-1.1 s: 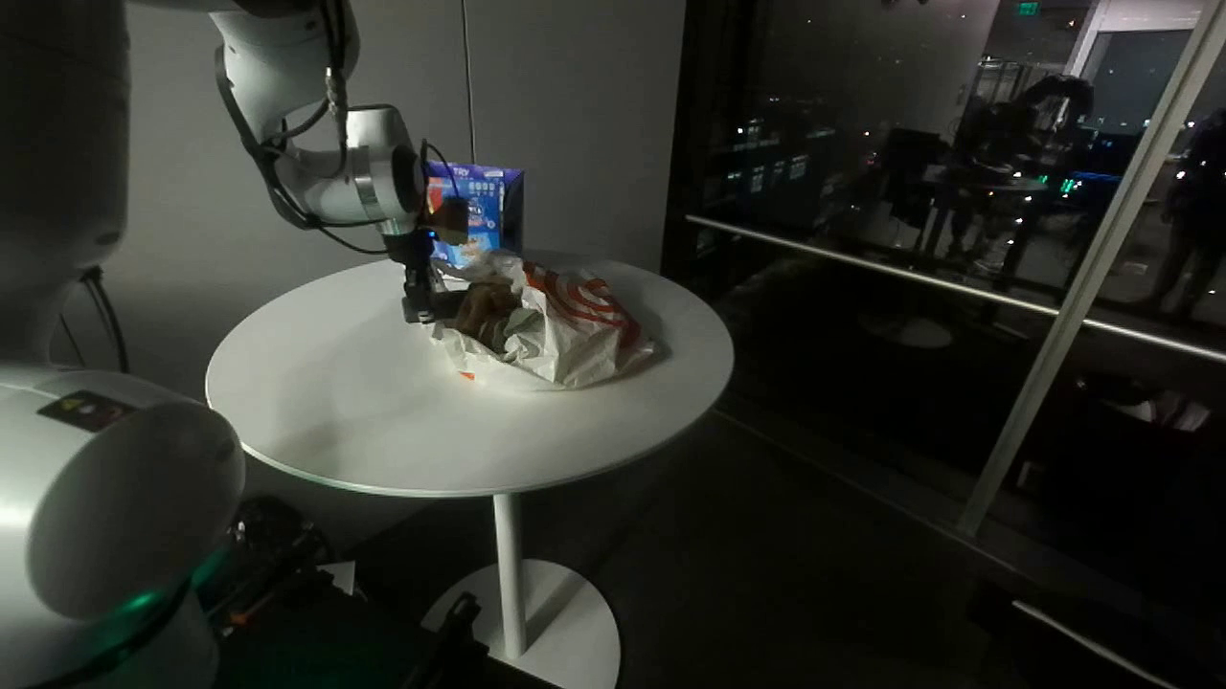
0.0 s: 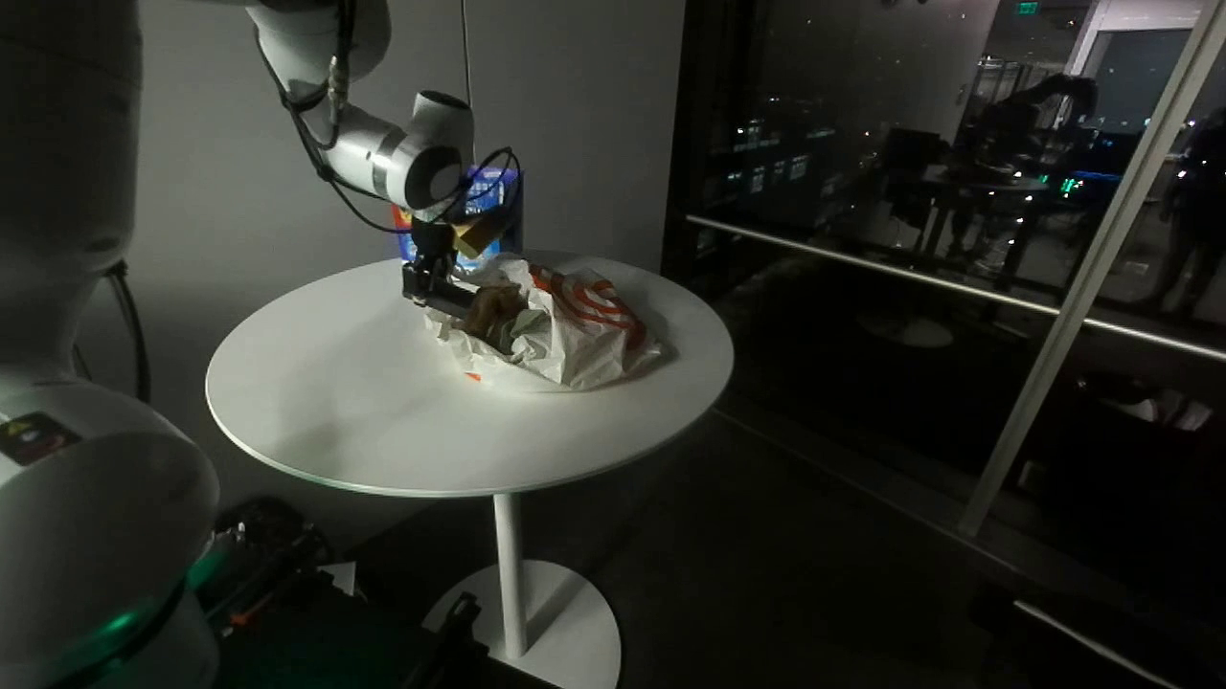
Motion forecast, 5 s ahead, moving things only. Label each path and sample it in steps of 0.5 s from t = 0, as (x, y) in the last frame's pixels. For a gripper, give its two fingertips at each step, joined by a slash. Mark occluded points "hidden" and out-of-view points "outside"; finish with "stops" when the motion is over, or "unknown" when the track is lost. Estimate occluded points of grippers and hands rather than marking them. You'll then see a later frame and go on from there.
white and red plastic bag: (550, 329) (551, 329) (571, 333) (571, 333) (571, 333) (571, 333) (572, 333) (582, 335) (584, 335) (572, 337) (516, 340)
brown plush toy: (494, 310) (497, 310) (513, 314) (513, 314) (513, 314) (513, 314) (514, 313) (525, 310) (527, 310) (511, 315) (456, 314)
dark gray block: (446, 300) (451, 305) (467, 310) (466, 311) (466, 312) (466, 312) (466, 312) (479, 314) (481, 314) (461, 319) (397, 316)
gripper: (437, 290)/(421, 306) (451, 296)/(434, 310) (478, 300)/(457, 318) (415, 267)/(388, 280) (397, 258)/(359, 266) (409, 272)/(370, 281) (448, 323)/(405, 338) (492, 342)/(450, 363) (491, 358)/(473, 368) (466, 360)/(463, 362) (401, 356)/(398, 358)

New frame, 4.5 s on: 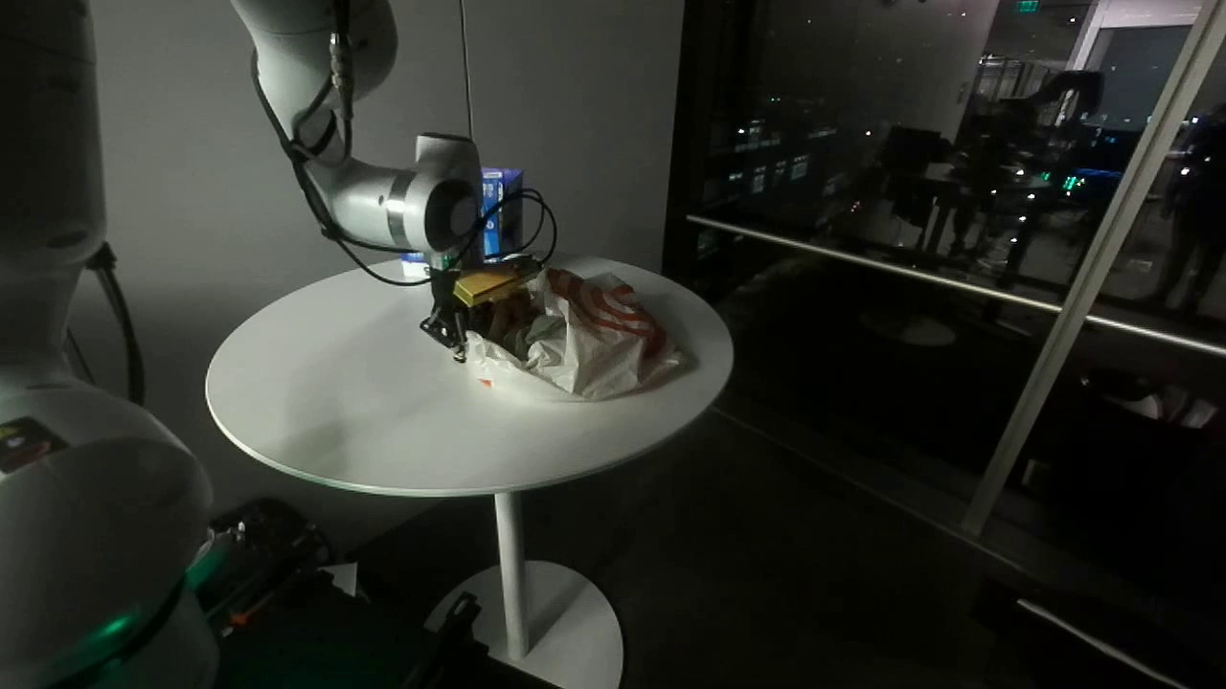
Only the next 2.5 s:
white and red plastic bag: (571, 337) (512, 340) (425, 335) (380, 349) (374, 361) (362, 377)
brown plush toy: (510, 316) (452, 314) (375, 303) hidden hidden (316, 377)
dark gray block: (460, 320) (392, 315) (316, 277) (283, 281) (272, 309) (241, 374)
gripper: (463, 360)/(460, 362) (397, 354)/(394, 356) (329, 308)/(327, 309) (297, 286)/(296, 286) (306, 347)/(305, 348) (290, 329)/(283, 326)

